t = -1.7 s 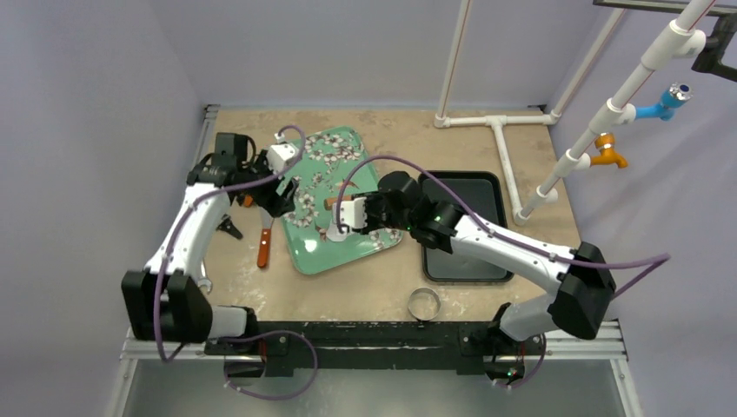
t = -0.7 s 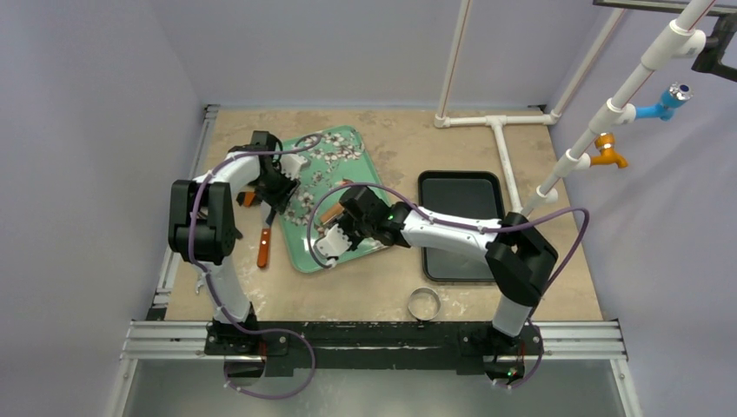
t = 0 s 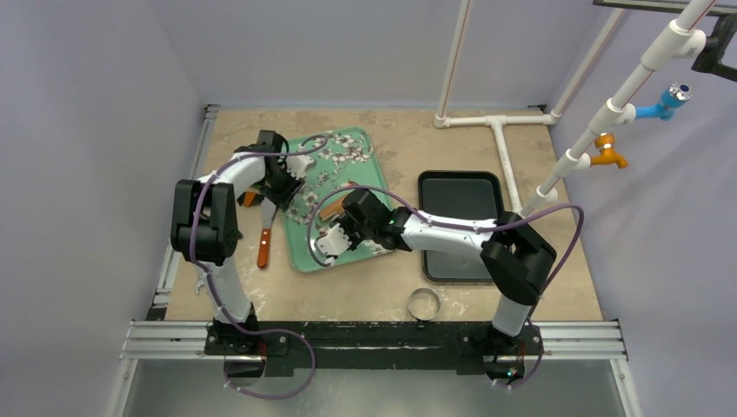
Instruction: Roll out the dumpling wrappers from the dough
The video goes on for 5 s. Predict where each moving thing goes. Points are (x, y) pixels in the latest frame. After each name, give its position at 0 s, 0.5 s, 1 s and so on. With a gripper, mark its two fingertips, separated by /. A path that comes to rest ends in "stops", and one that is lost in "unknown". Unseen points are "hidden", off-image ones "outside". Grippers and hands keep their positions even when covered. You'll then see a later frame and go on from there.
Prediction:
wooden dough roller: (339, 212) (348, 224) (349, 225) (346, 222) (347, 223) (350, 225) (355, 231) (350, 224) (352, 226) (352, 227) (348, 222)
right gripper: (340, 222)/(348, 217) (348, 234)/(356, 229) (349, 235)/(357, 230) (346, 233)/(354, 227) (347, 234)/(355, 228) (349, 236)/(357, 231) (354, 242)/(362, 236) (349, 236)/(357, 230) stops

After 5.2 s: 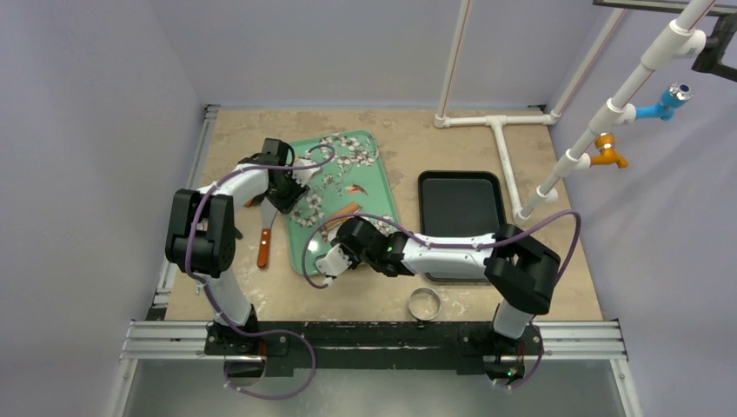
wooden dough roller: (347, 220) (353, 233) (349, 226) (351, 231) (354, 237) (363, 241) (366, 196) (357, 154) (354, 158) (353, 164) (352, 166)
left gripper: (286, 213)/(295, 200) (286, 213)/(295, 200) (286, 213)/(295, 200) (286, 213)/(295, 200) (286, 213)/(295, 200) (285, 214)/(295, 202) (279, 206)/(294, 186) (259, 219)/(275, 187) (246, 237)/(261, 201) (248, 240)/(261, 205) (252, 242)/(265, 208)
right gripper: (347, 233)/(355, 227) (353, 245)/(362, 240) (350, 239)/(358, 233) (353, 244)/(361, 238) (358, 250)/(366, 244) (366, 253)/(374, 247) (373, 204)/(378, 197) (370, 157)/(371, 150) (372, 154)/(378, 151) (382, 154)/(399, 158) (375, 161)/(393, 158)

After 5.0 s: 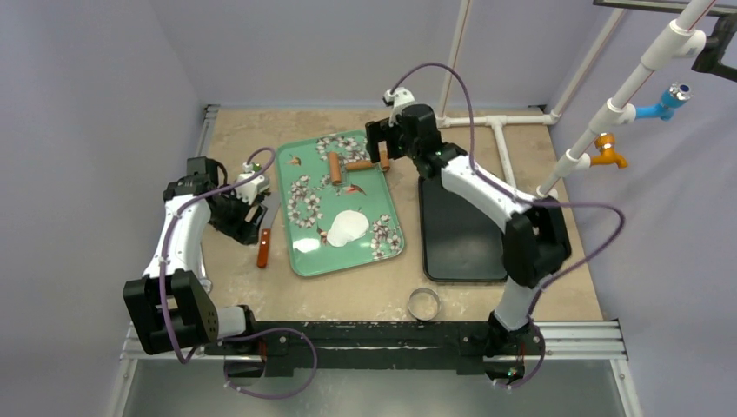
metal ring cutter: (424, 304) (424, 304) (424, 304) (421, 302) (401, 284) (371, 254) (340, 225) stops
left gripper: (252, 242)/(265, 208) (263, 246)/(278, 216) (269, 250)/(284, 220) (269, 251)/(284, 221) (276, 246)/(291, 221) (287, 237)/(302, 221) (299, 227)/(314, 221) (308, 229)/(321, 224) (317, 231)/(328, 226) stops
right gripper: (374, 161)/(391, 158) (405, 220)/(422, 216) (424, 286)/(434, 283) (429, 304)/(437, 300) (411, 284)/(419, 280) (380, 254)/(388, 250) (349, 224)/(357, 220) stops

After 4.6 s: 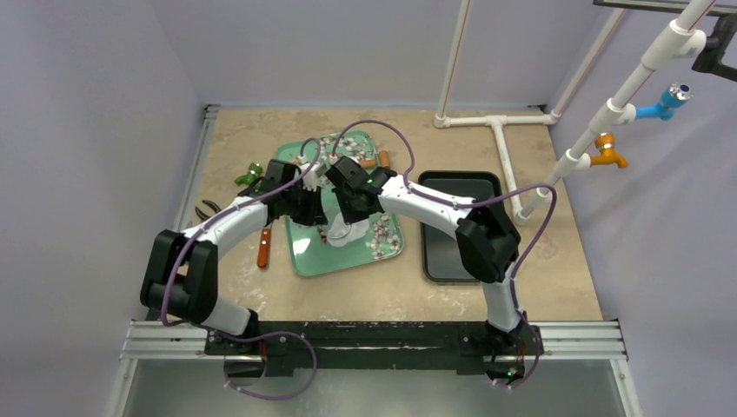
left gripper: (316, 226)/(326, 222) (320, 228)/(330, 224) (323, 229)/(333, 225) (326, 228)/(336, 224) (329, 227)/(339, 223) (329, 227)/(340, 223) (329, 227)/(339, 223) (330, 224)/(340, 222) (330, 219)/(339, 217) stops
right gripper: (347, 222)/(355, 219) (351, 226)/(359, 222) (354, 228)/(362, 224) (356, 226)/(365, 223) (358, 226)/(366, 222) (359, 225)/(367, 222) (357, 225)/(368, 221) (355, 220)/(370, 217) stops

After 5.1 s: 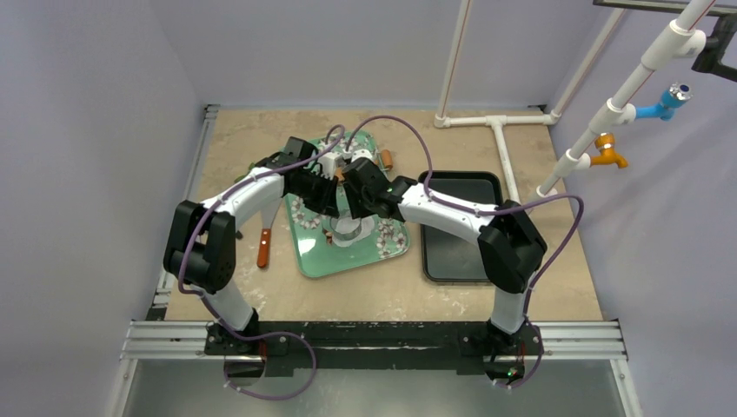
right gripper: (354, 218)/(367, 214) (357, 225)/(368, 221) (356, 231)/(367, 229) stops

